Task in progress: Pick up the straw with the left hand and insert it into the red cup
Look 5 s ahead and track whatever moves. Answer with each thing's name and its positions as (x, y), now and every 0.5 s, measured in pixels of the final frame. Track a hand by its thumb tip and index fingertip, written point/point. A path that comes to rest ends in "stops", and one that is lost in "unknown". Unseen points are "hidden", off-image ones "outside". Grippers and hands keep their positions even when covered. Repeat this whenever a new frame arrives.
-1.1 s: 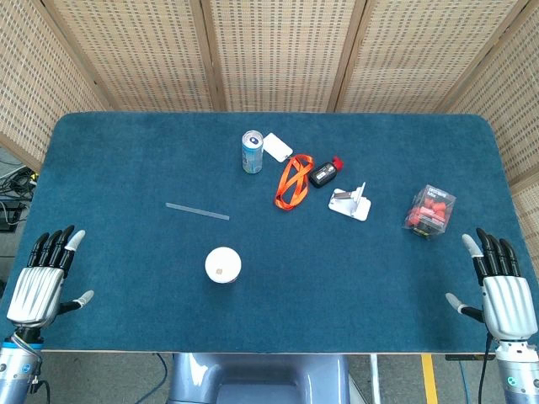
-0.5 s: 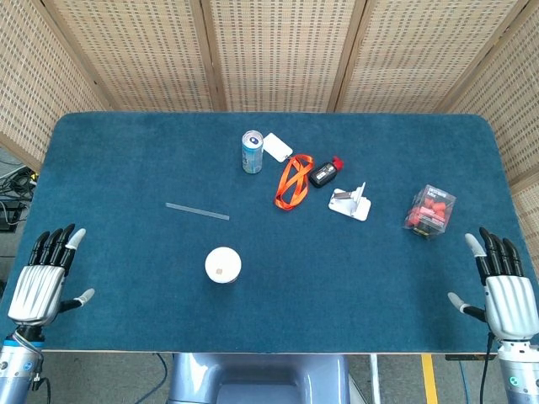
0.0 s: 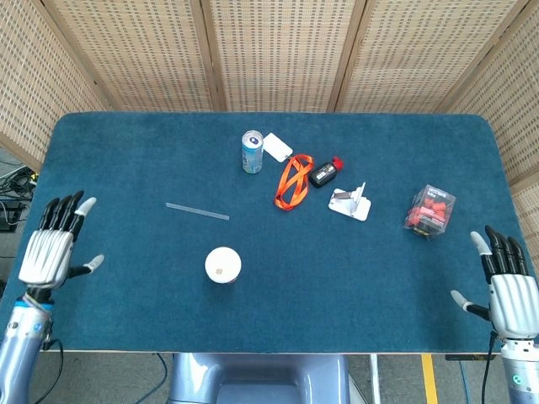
clear plastic straw: (197, 211) (197, 211) (197, 211) (197, 211) (197, 211) (197, 211) (197, 212) (193, 206) (193, 194) (216, 231) (224, 262)
left hand: (103, 257)/(95, 199) (141, 217)/(144, 185) (177, 205)/(183, 186) (193, 211)/(199, 197) (199, 214)/(204, 204) (204, 215)/(207, 209) (205, 216)/(208, 211) (200, 210)/(203, 206) (200, 197)/(201, 192) (218, 232)/(222, 227) (225, 261)/(230, 257)
right hand: (452, 292)/(472, 233) (458, 287)/(481, 229) (462, 285)/(488, 226) (464, 284)/(490, 226) (464, 283)/(490, 225) (464, 283)/(491, 225) (465, 283)/(492, 224) (463, 283)/(491, 225) stops

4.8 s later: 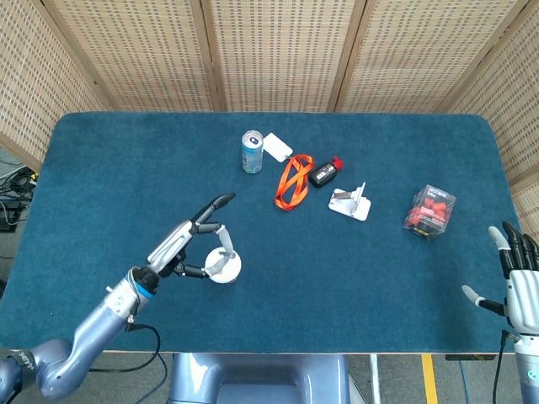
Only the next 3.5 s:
clear plastic straw: (224, 260) (223, 265) (222, 268) stops
left hand: (227, 258)/(232, 254) (224, 264)/(228, 260) (223, 268)/(227, 264) (225, 272)/(228, 267) (225, 273)/(230, 268) (224, 271)/(228, 267) (222, 283)/(228, 224) (177, 261)/(171, 201)

